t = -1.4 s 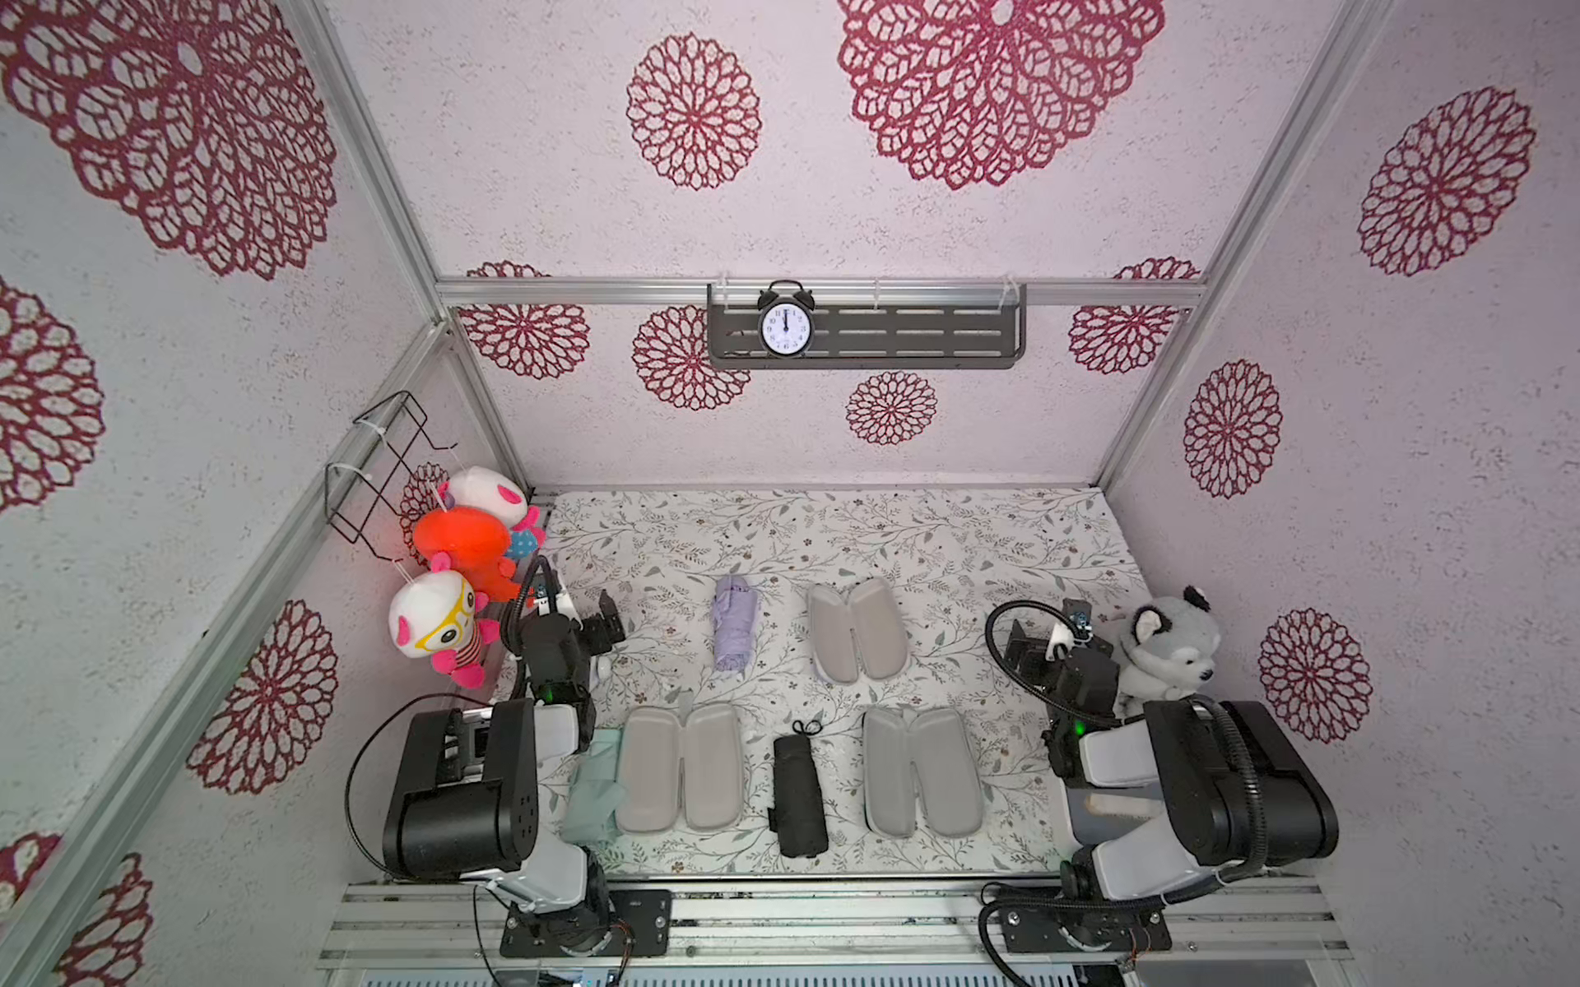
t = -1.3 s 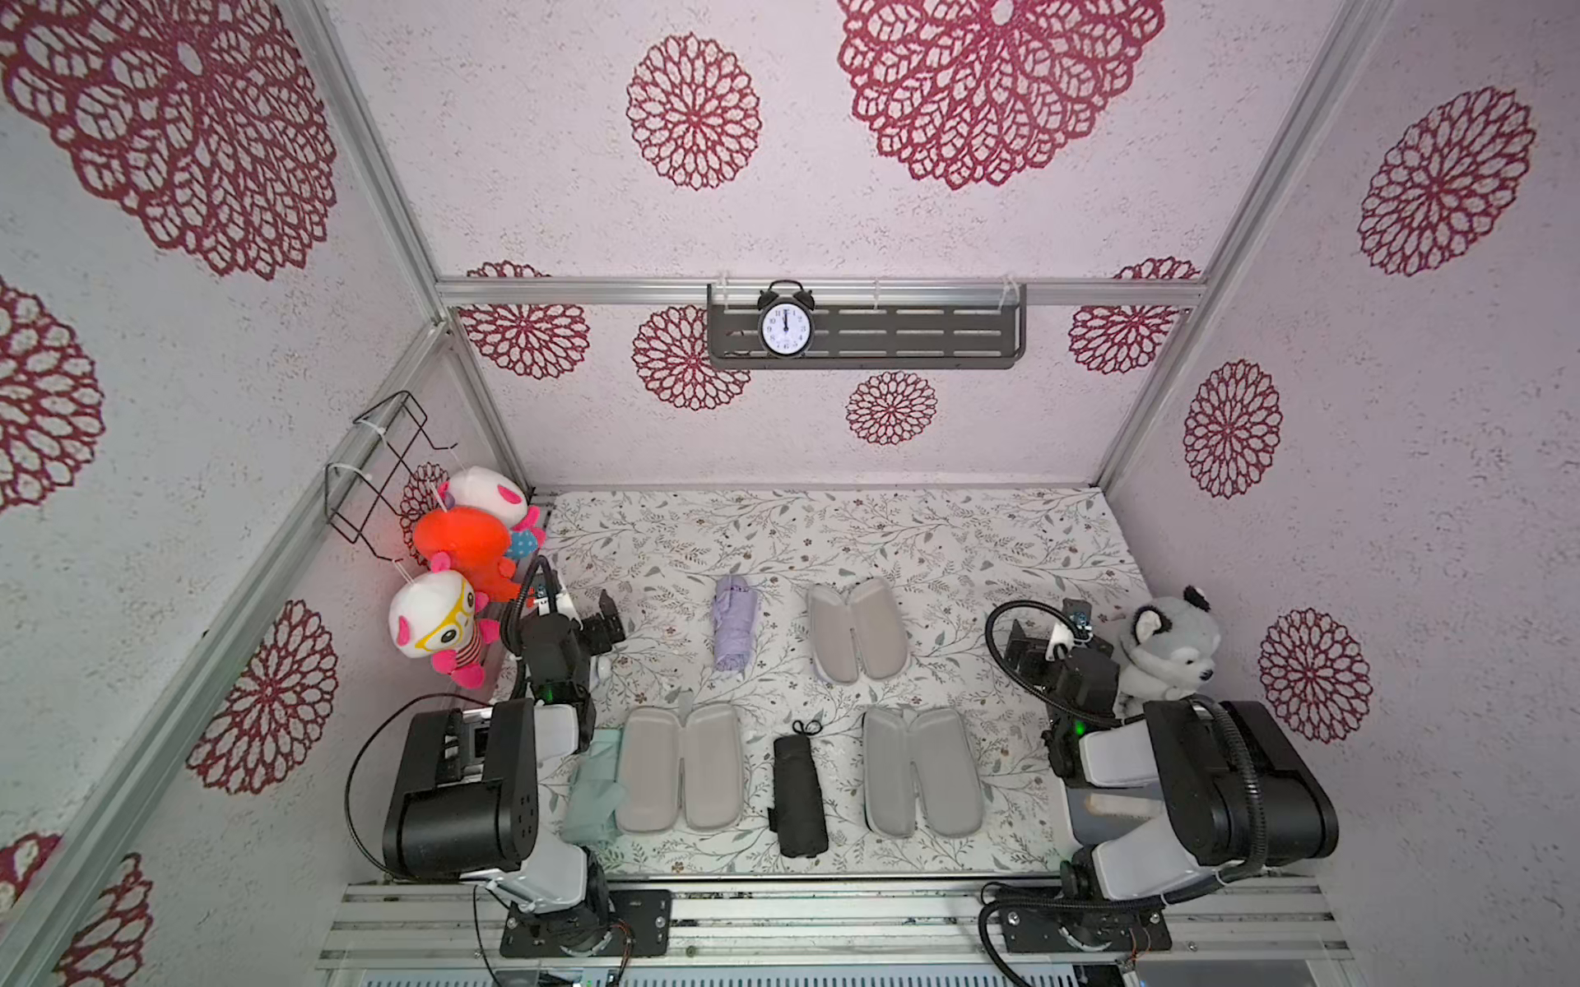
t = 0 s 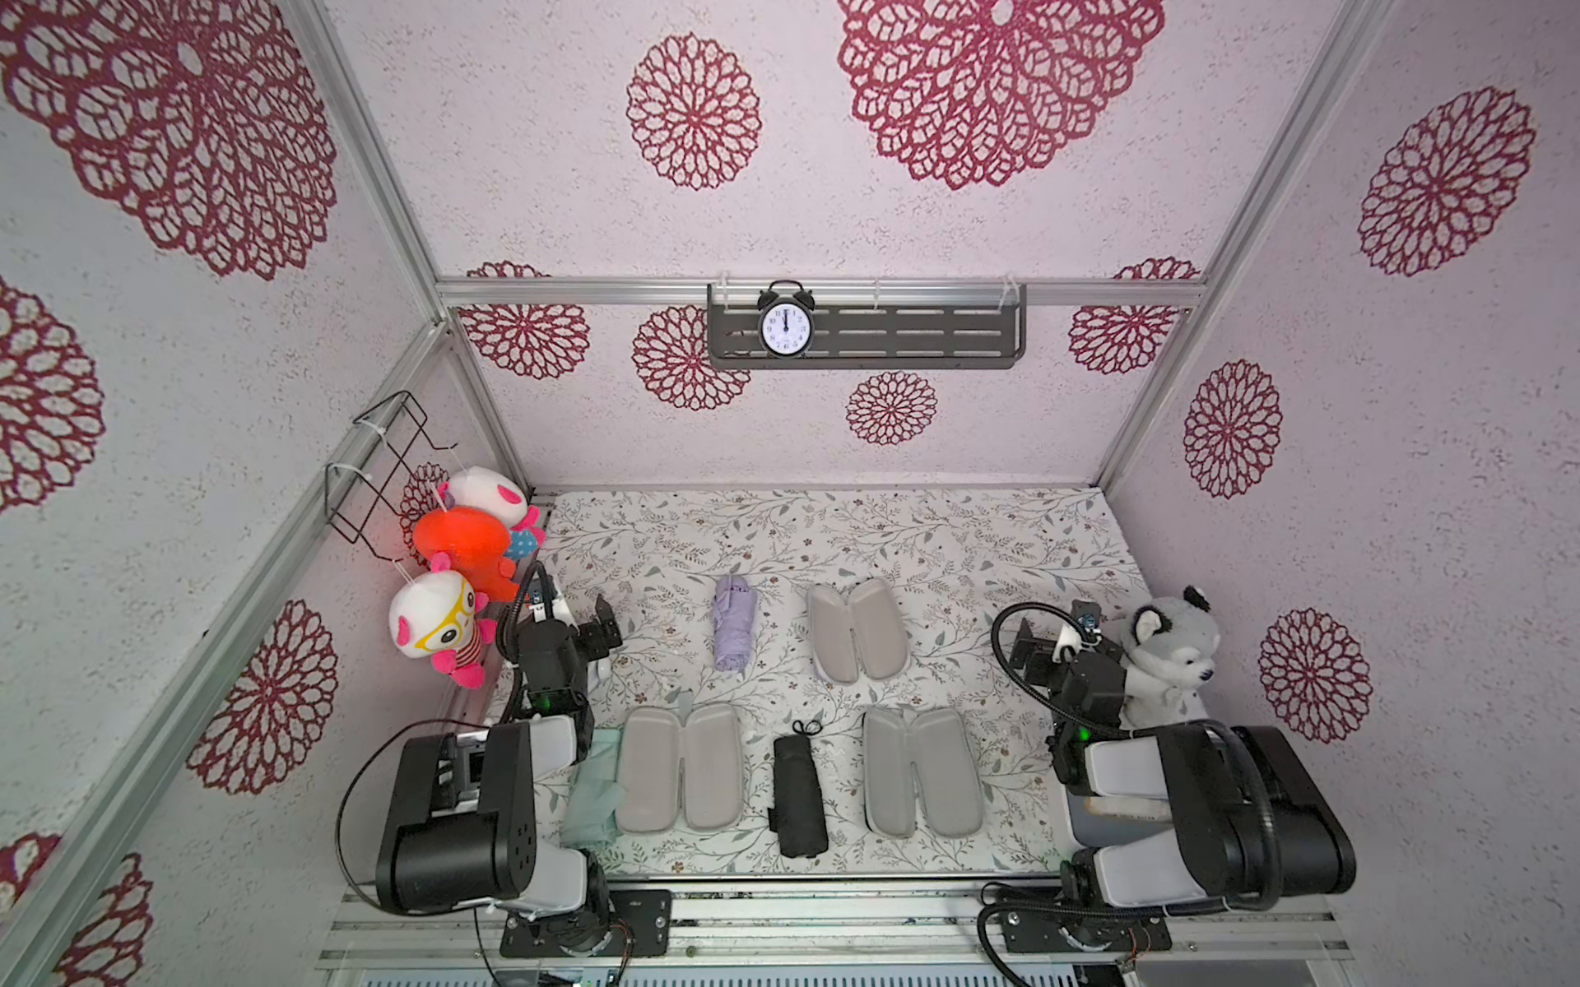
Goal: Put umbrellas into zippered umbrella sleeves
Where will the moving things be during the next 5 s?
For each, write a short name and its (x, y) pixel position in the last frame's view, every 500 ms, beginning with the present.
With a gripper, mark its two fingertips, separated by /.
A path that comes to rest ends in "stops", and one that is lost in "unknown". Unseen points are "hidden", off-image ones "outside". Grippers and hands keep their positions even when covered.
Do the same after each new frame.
black folded umbrella: (797, 792) (797, 792) (797, 792) (797, 792) (797, 792) (797, 792) (797, 792) (867, 753) (878, 767) stops
robot's left gripper: (537, 613)/(598, 598) (520, 581)/(578, 553) (592, 618)/(630, 595) (718, 694)/(774, 682) (774, 756)/(833, 757) (768, 786)/(823, 787) (781, 785)/(817, 785) (853, 721)/(886, 723) (868, 756)/(898, 761) (854, 763)/(897, 768) (855, 706)/(905, 715)
robot's right gripper: (1026, 622)/(1091, 631) (1044, 569)/(1102, 590) (992, 627)/(1033, 639) (963, 680)/(1016, 694) (969, 687)/(1022, 700) stops

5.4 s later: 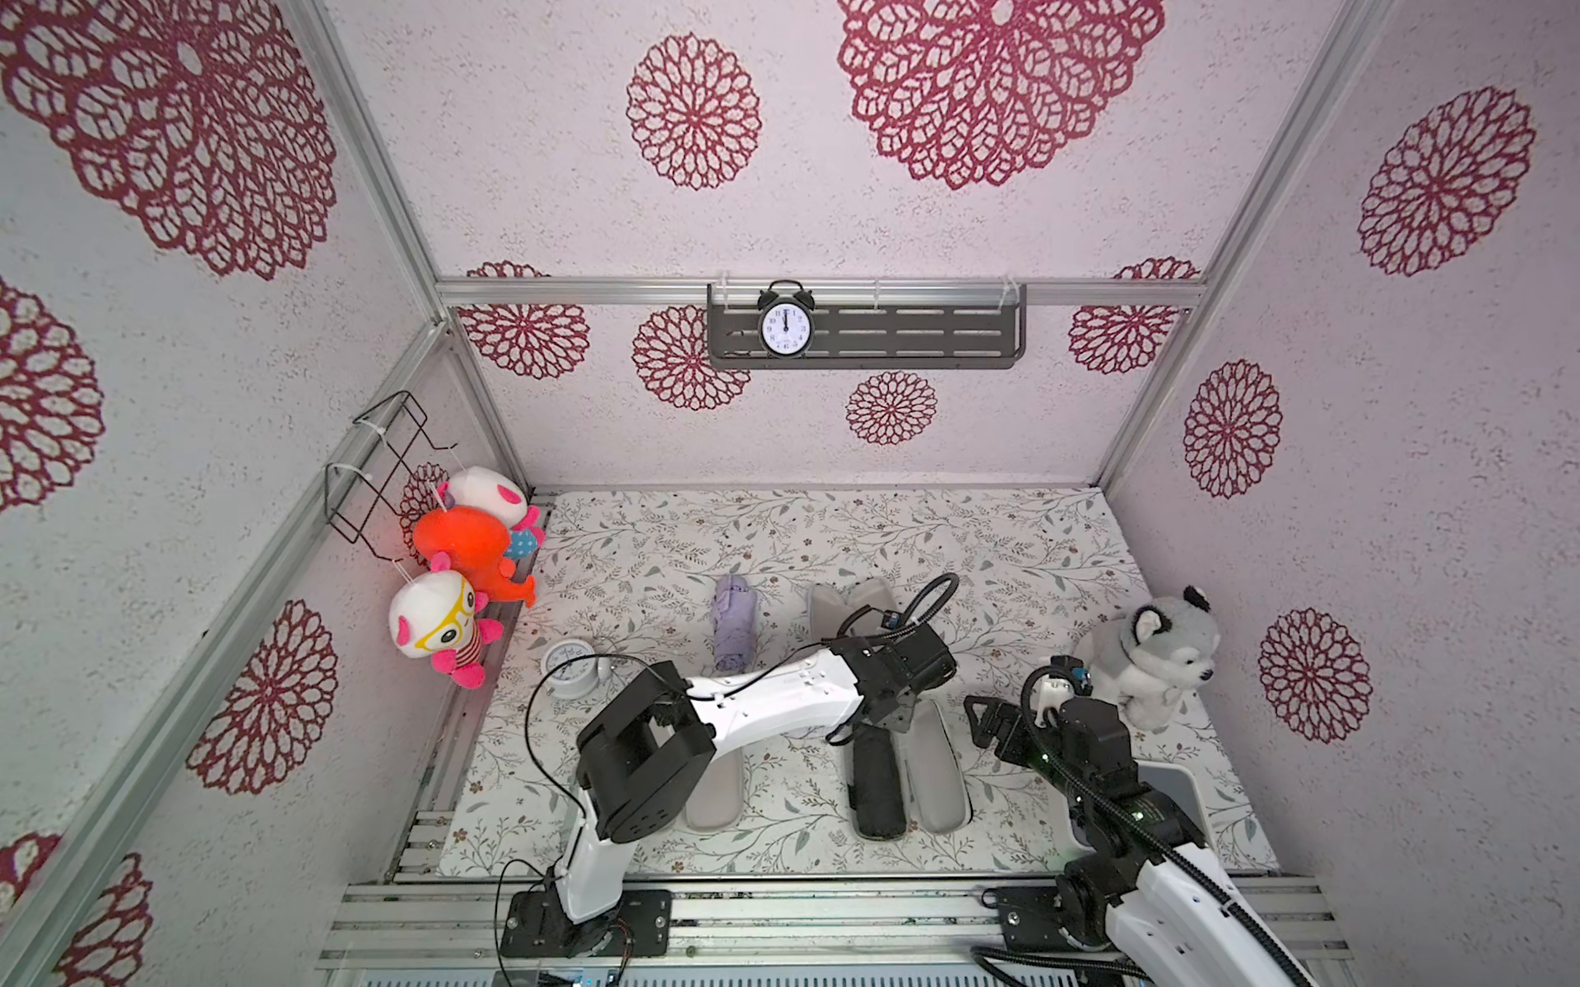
robot's left gripper: (860, 693)/(895, 704) (866, 707)/(897, 716) (877, 705)/(905, 711) (885, 710)/(903, 714) (884, 714)/(901, 717) (892, 717)/(894, 717) (888, 729)/(890, 729) (886, 728)/(893, 729) (868, 729)/(892, 732) (872, 686)/(878, 687) (890, 695)/(893, 696)
robot's right gripper: (966, 703)/(1014, 718) (964, 708)/(1011, 724) (964, 708)/(1010, 723) (964, 710)/(1010, 725) (964, 709)/(1010, 725) (962, 716)/(1005, 731) (955, 722)/(988, 733) (938, 727)/(966, 735) (922, 734)/(950, 739) stops

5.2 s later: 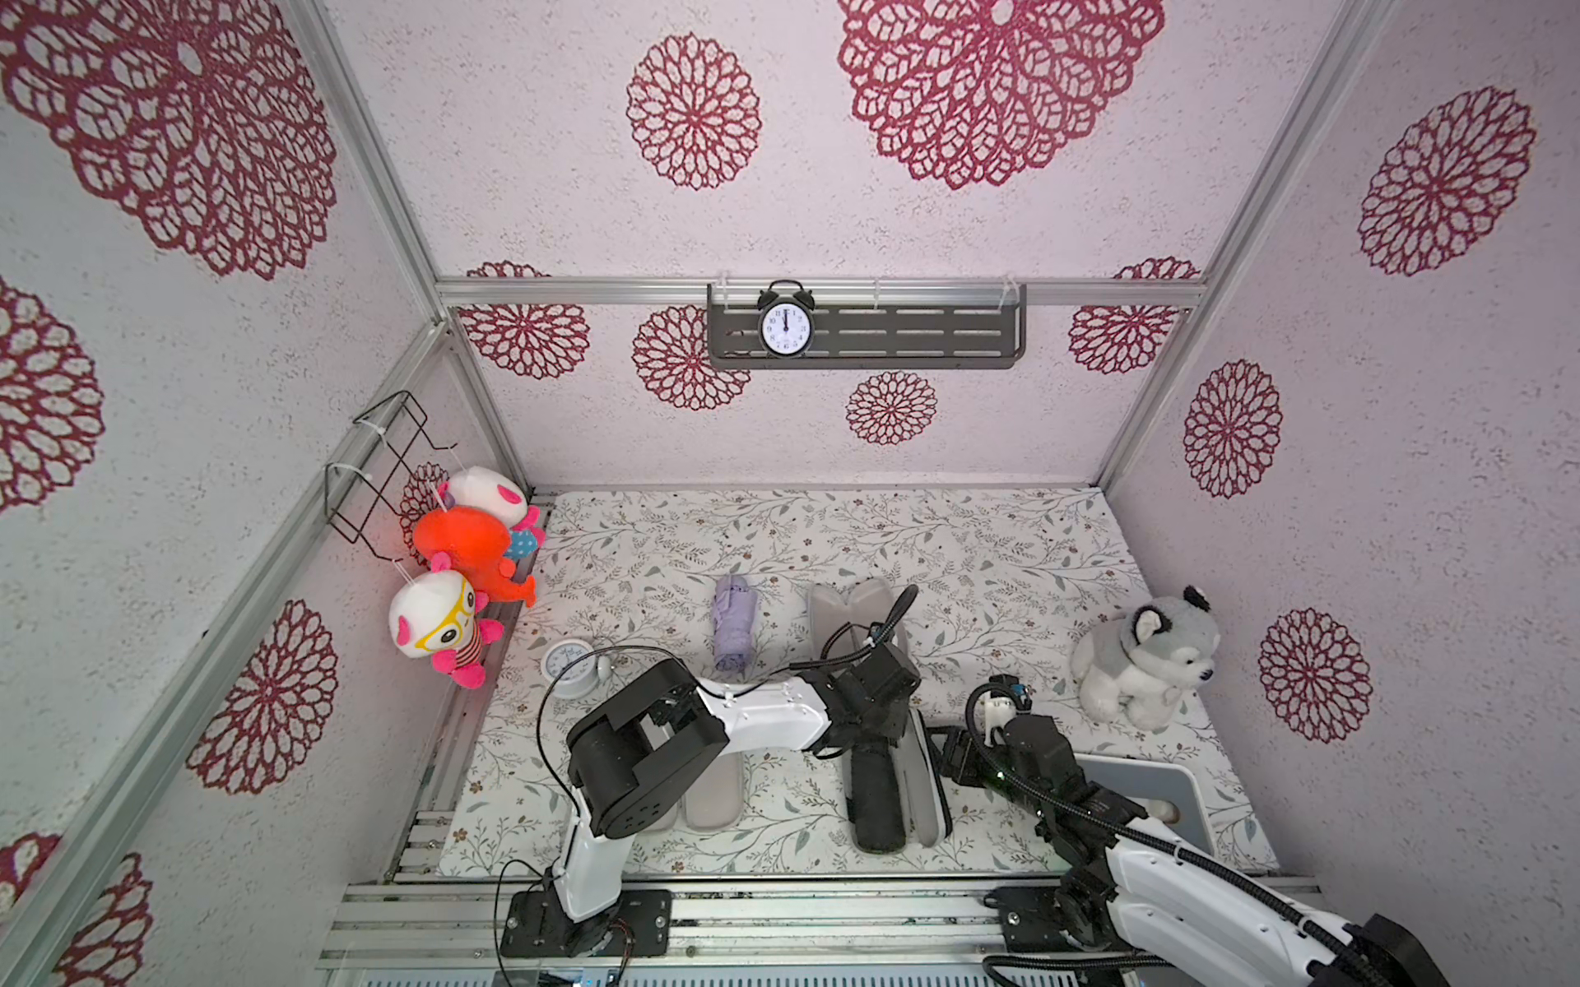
robot's left gripper: (888, 699)/(889, 700) (887, 709)/(889, 709) (888, 717)/(889, 717) (889, 713)/(890, 713) (888, 709)/(889, 709) (889, 705)/(890, 705) (889, 718)/(890, 718) (892, 723)/(893, 724) (885, 727)/(886, 727) (871, 729)/(873, 729) (836, 726)/(837, 727)
robot's right gripper: (923, 734)/(952, 739) (920, 737)/(949, 741) (914, 743)/(944, 746) (915, 736)/(946, 739) (918, 737)/(950, 740) (921, 734)/(954, 737) (920, 736)/(952, 740) (917, 739)/(951, 743) (902, 741)/(944, 743) (896, 738)/(938, 740) (886, 739)/(928, 738)

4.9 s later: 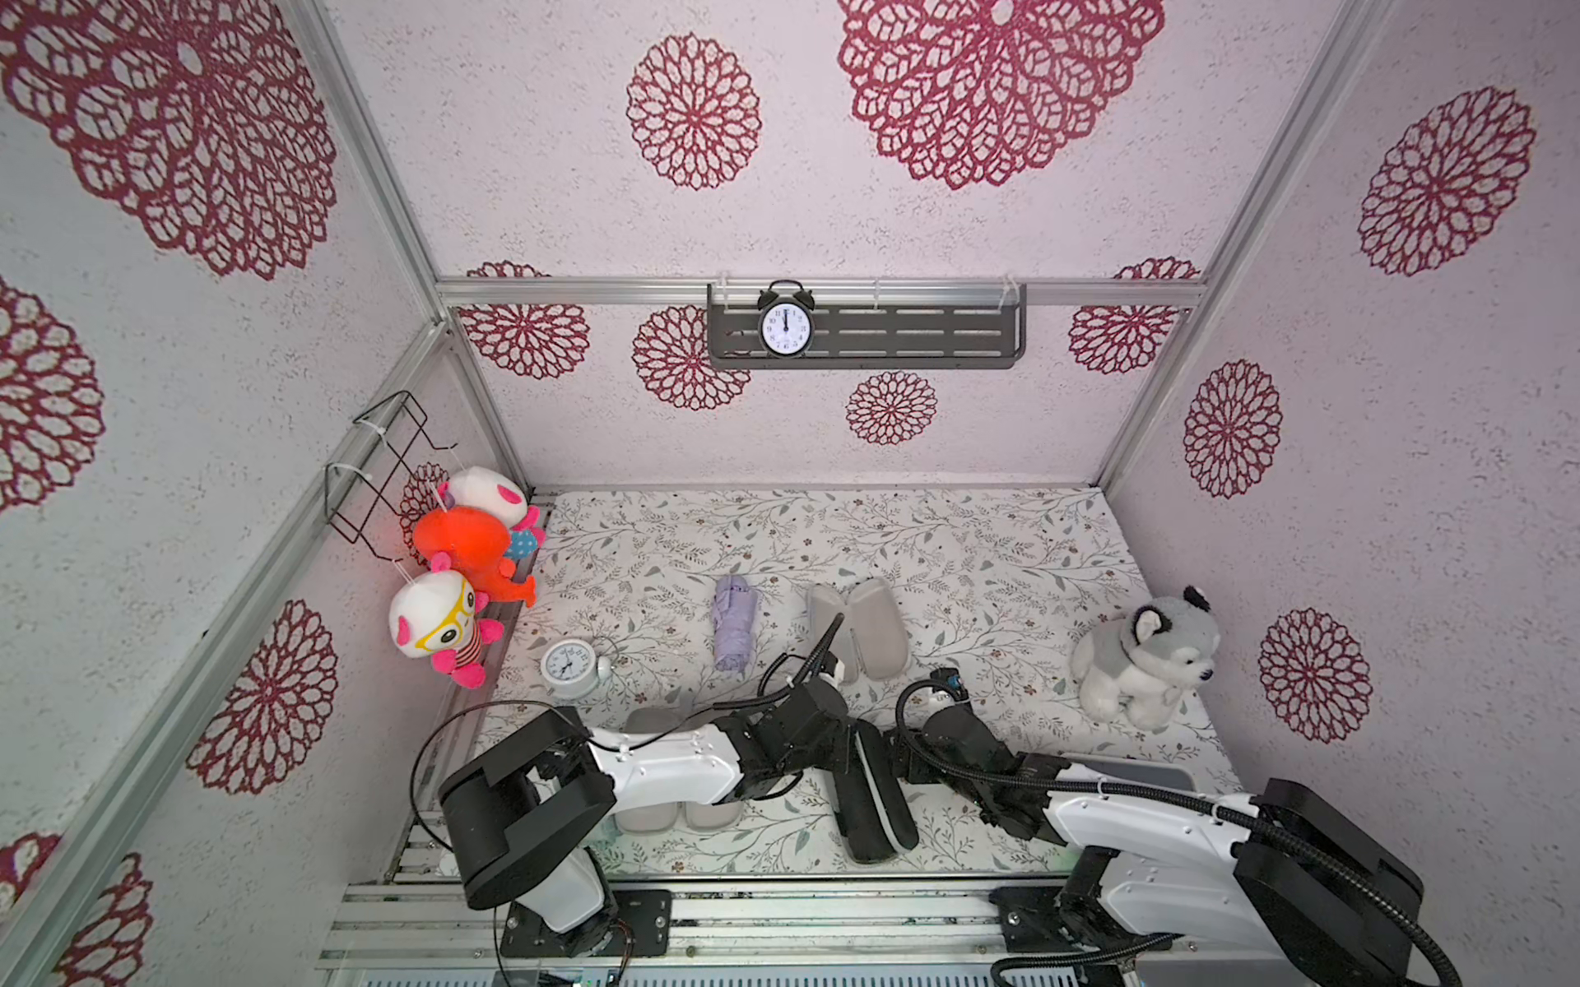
black zippered sleeve with grey lining: (872, 790) (859, 795) (859, 797) (866, 795) (873, 791) (875, 784) (878, 787) (881, 807) (876, 762) (867, 753) (855, 743)
robot's left gripper: (847, 728)/(849, 728) (793, 743)/(815, 745) (811, 782)/(855, 784) (840, 779)/(864, 778) (845, 780)/(862, 779) (848, 776)/(861, 774) (848, 770)/(860, 768) (826, 770)/(855, 770) (846, 747)/(883, 760) (872, 731)/(894, 749) (870, 736)/(886, 752)
robot's right gripper: (885, 738)/(927, 738) (869, 747)/(913, 743) (866, 749)/(909, 747) (876, 760)/(917, 760) (859, 761)/(890, 762) (861, 753)/(886, 755) (860, 745)/(875, 748) (860, 769)/(873, 769) (856, 720)/(866, 719) (842, 699)/(848, 696) (841, 705)/(846, 700)

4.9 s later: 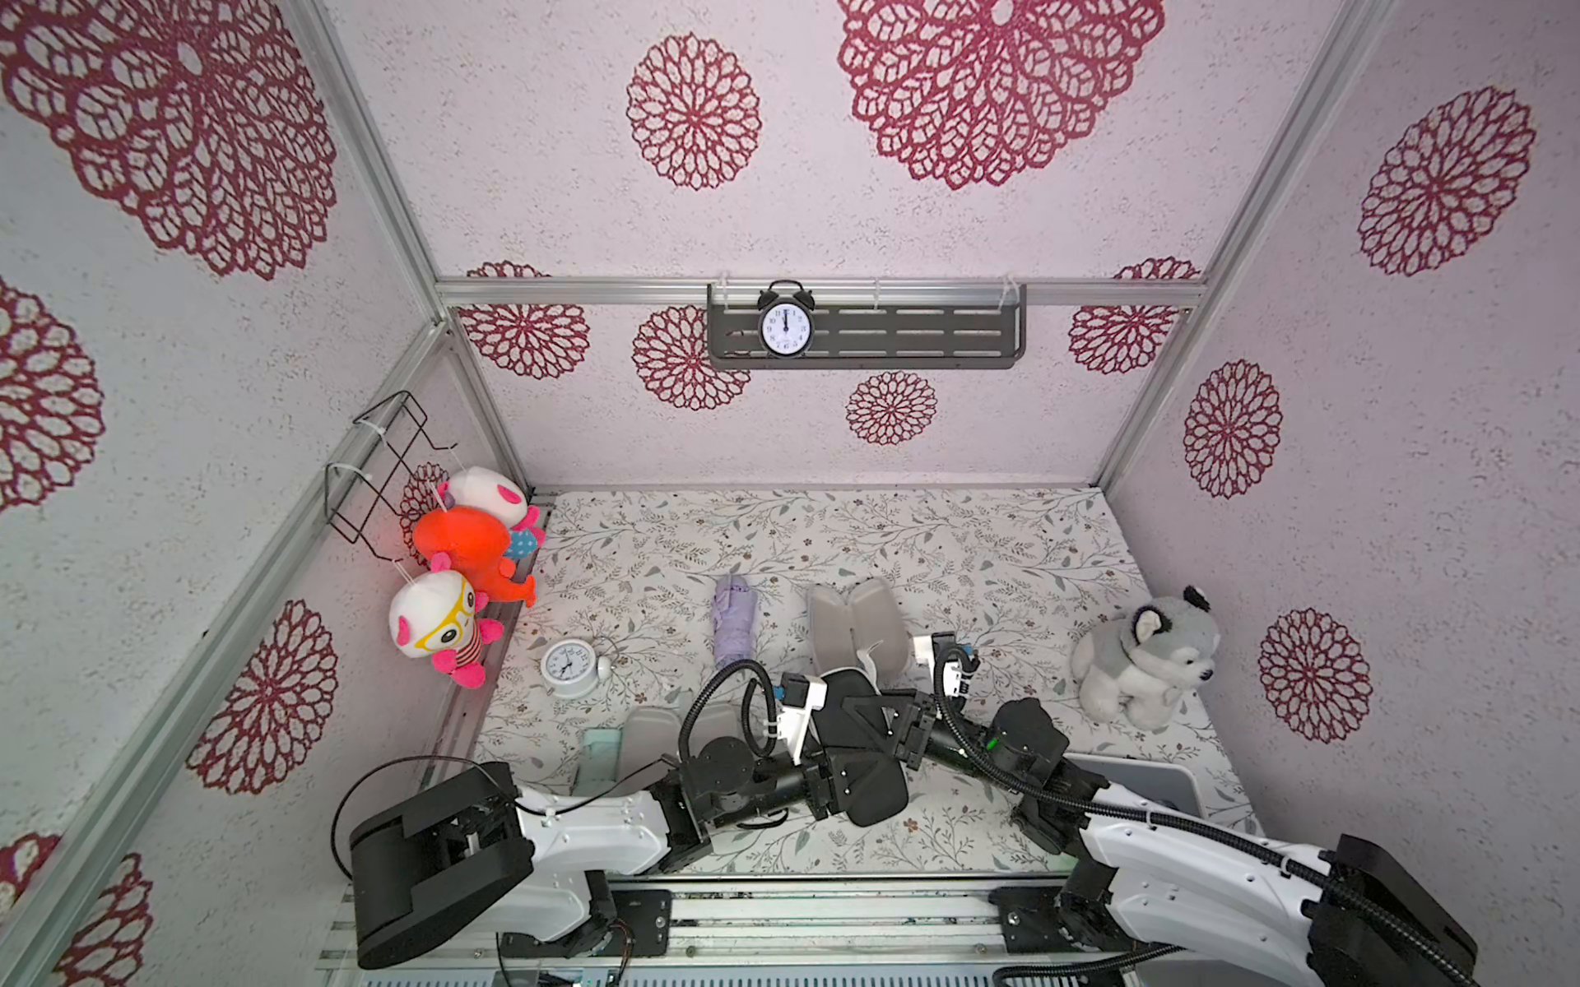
black zippered sleeve with grey lining: (859, 745) (841, 734) (823, 722) (814, 710) (820, 696) (818, 685) (811, 675) (804, 670) (800, 669) (796, 661) (791, 653)
robot's left gripper: (871, 736)/(887, 752) (858, 727)/(873, 741) (814, 714)/(826, 728) (831, 696)/(840, 711) (839, 696)/(845, 710) (838, 687)/(843, 700) (829, 676)/(834, 686) (819, 666)/(826, 673) (814, 667)/(823, 672) (810, 661)/(818, 665) (809, 651)/(817, 656)
robot's right gripper: (842, 705)/(847, 700) (838, 712)/(854, 698) (879, 696)/(903, 656) (862, 703)/(883, 660) (854, 676)/(868, 647) (852, 652)/(853, 650) (852, 666)/(853, 663) (847, 713)/(848, 710) (843, 725)/(843, 722) stops

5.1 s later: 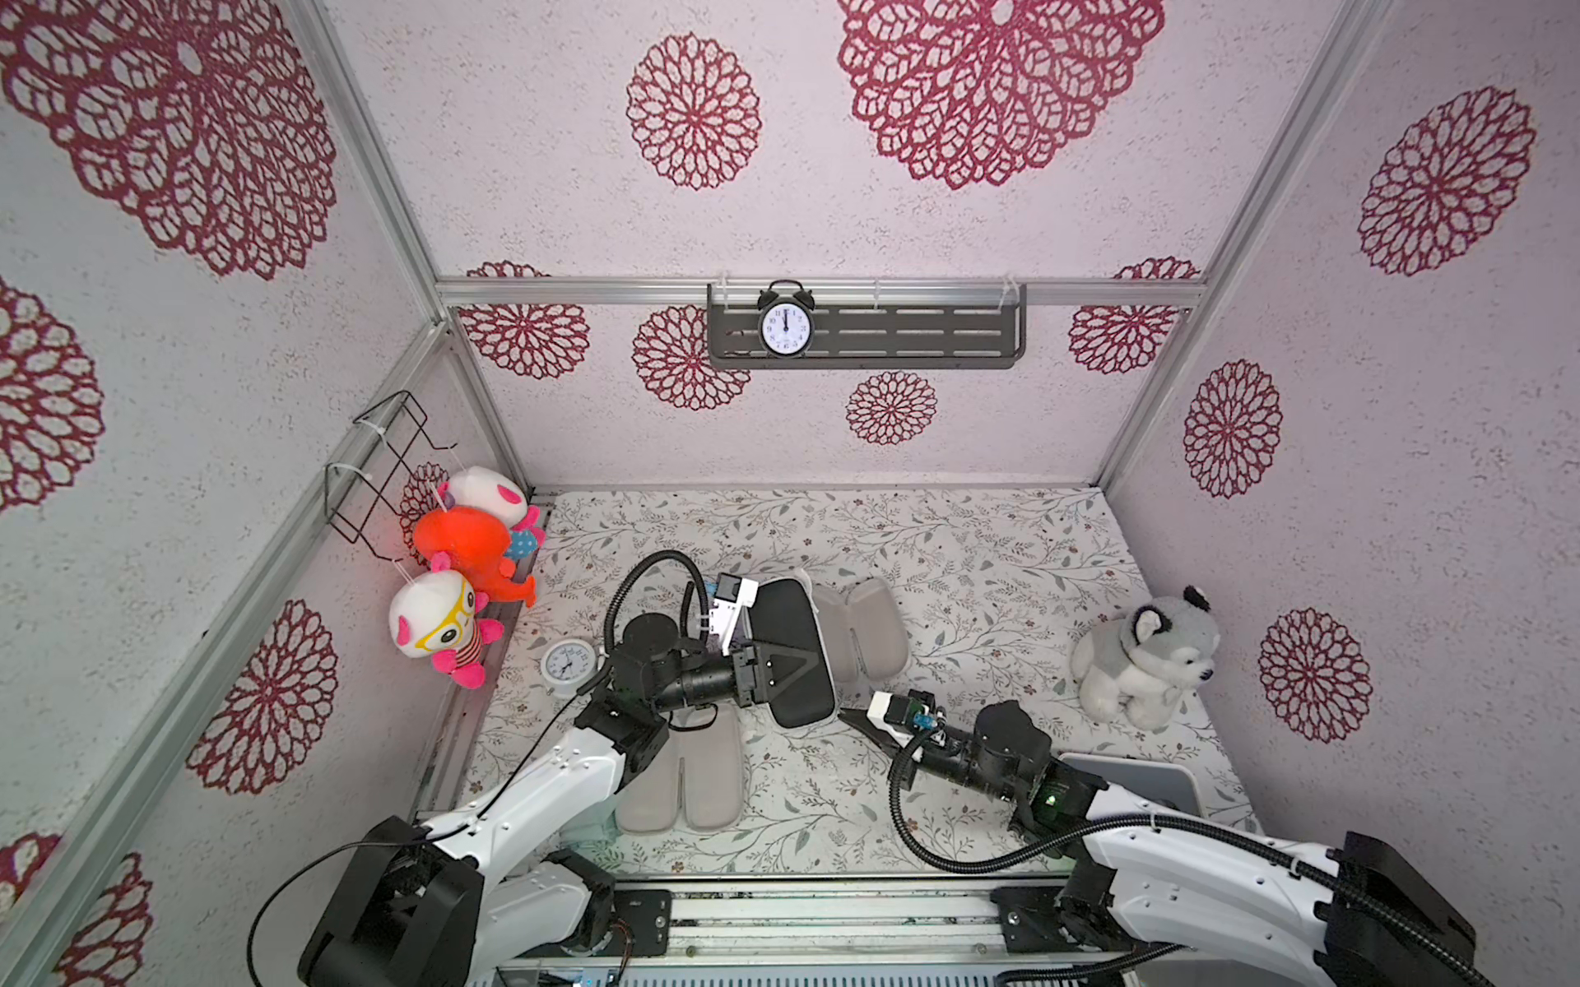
black zippered sleeve with grey lining: (790, 651) (782, 644) (774, 637) (765, 629) (761, 627) (772, 640) (799, 688) (807, 708) (811, 722) stops
robot's left gripper: (804, 648)/(813, 652) (800, 640)/(808, 644) (788, 630)/(800, 634) (774, 617)/(788, 620) (771, 611)/(784, 613) (779, 623)/(793, 622) (810, 687)/(825, 684) (826, 721)/(842, 717) (812, 725)/(855, 716) (758, 737)/(813, 728) (793, 759)/(844, 761)
robot's right gripper: (837, 720)/(838, 718) (830, 727)/(830, 725) (807, 726)/(808, 724) (788, 709)/(789, 707) (769, 693)/(770, 691) (774, 701)/(777, 696) (811, 746)/(824, 731) (829, 775)/(849, 757) (838, 776)/(858, 760) (855, 777)/(875, 762) (868, 771)/(892, 752)

